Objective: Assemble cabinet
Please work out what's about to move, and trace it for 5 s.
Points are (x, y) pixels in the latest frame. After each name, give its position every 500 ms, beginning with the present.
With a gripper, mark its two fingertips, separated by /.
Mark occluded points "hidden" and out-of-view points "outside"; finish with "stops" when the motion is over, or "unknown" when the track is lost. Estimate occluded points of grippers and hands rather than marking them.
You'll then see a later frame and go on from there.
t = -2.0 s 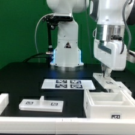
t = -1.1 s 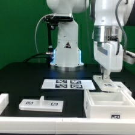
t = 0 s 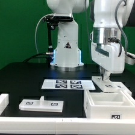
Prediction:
white cabinet door with handle: (105, 84) (106, 84) (106, 84) (108, 86) (110, 89) (112, 91) (113, 92) (115, 94) (117, 96) (118, 98) (118, 98)
gripper: (105, 79)/(106, 80) (107, 79)/(107, 80) (106, 80)/(107, 80) (108, 84)/(109, 84) (108, 84)/(109, 84) (111, 86)/(112, 87) (113, 88)/(113, 89) (114, 90)/(115, 90) (116, 92)/(117, 92) (118, 94)/(119, 94) (118, 93)/(119, 95)

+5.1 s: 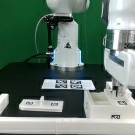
white cabinet door with handle: (42, 105) (42, 105) (42, 105) (42, 105) (42, 105) (42, 105) (42, 105) (42, 105) (42, 105) (43, 103) (46, 97)
gripper: (118, 93)/(119, 95) (111, 78)/(120, 83) (100, 78)/(114, 83) (91, 80)/(110, 84) (70, 80)/(97, 84) (52, 79)/(81, 81) (29, 82)/(56, 84) (26, 92)/(52, 96) (30, 97)/(55, 101) (38, 99)/(46, 100) (41, 97)/(43, 98)

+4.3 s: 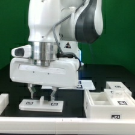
white cabinet door with handle: (42, 105) (45, 99) (48, 93) (53, 87) (65, 82) (77, 80) (86, 80) (88, 80) (90, 81) (92, 83) (92, 83)
gripper: (36, 98)/(48, 100) (41, 99)/(43, 99) (44, 87)/(45, 88) (50, 82)/(52, 82) (70, 73)/(71, 73) (73, 73)/(74, 73) (84, 74)/(84, 74) (88, 74)/(88, 75) (91, 75)/(92, 76) (92, 77)/(93, 78) (92, 77)/(92, 77)

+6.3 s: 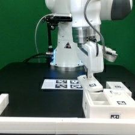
white cabinet door with handle: (89, 83) (91, 81) (92, 84) (92, 87) (93, 89) (95, 93) (98, 97) stops
gripper: (89, 77)/(90, 78) (90, 75)/(91, 75) (91, 77)/(92, 78) (91, 80)/(92, 81) (93, 83)/(93, 84) (95, 86)/(96, 87) (98, 90)/(99, 91) (99, 91)/(100, 92) (98, 81)/(104, 85) (97, 81)/(115, 86) (96, 79)/(120, 83)

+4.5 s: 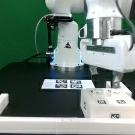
gripper: (97, 81)/(115, 86) (96, 79)/(120, 83) (90, 80)/(119, 80) (88, 80)/(116, 80) (86, 81)/(113, 82) (84, 83)/(111, 85) (88, 84)/(113, 86) (83, 86)/(109, 88) (84, 88)/(110, 89) (86, 93)/(111, 95) (85, 97)/(110, 99)

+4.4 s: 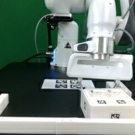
white cabinet door with handle: (116, 97) (114, 97) (113, 97) (112, 97) (112, 90) (121, 80) (118, 80) (116, 76) (116, 77) (119, 78) (113, 81)
white cabinet door with handle: (98, 98) (96, 97) (95, 97) (93, 97) (94, 90) (102, 80) (99, 80) (97, 75) (95, 76) (99, 78) (93, 80)
white cabinet body: (108, 104) (106, 104) (105, 104) (104, 104) (105, 97) (111, 88) (108, 87) (106, 80) (104, 81) (107, 82) (102, 83)
gripper: (84, 92)/(110, 94) (85, 97)/(110, 98) (90, 98)/(105, 99) (94, 98)/(101, 98) (94, 83)/(101, 83) (101, 69)/(108, 70) (99, 61)/(106, 61) (99, 56)/(107, 57) (99, 55)/(107, 56) (101, 55)/(109, 56) (96, 56)/(103, 56)

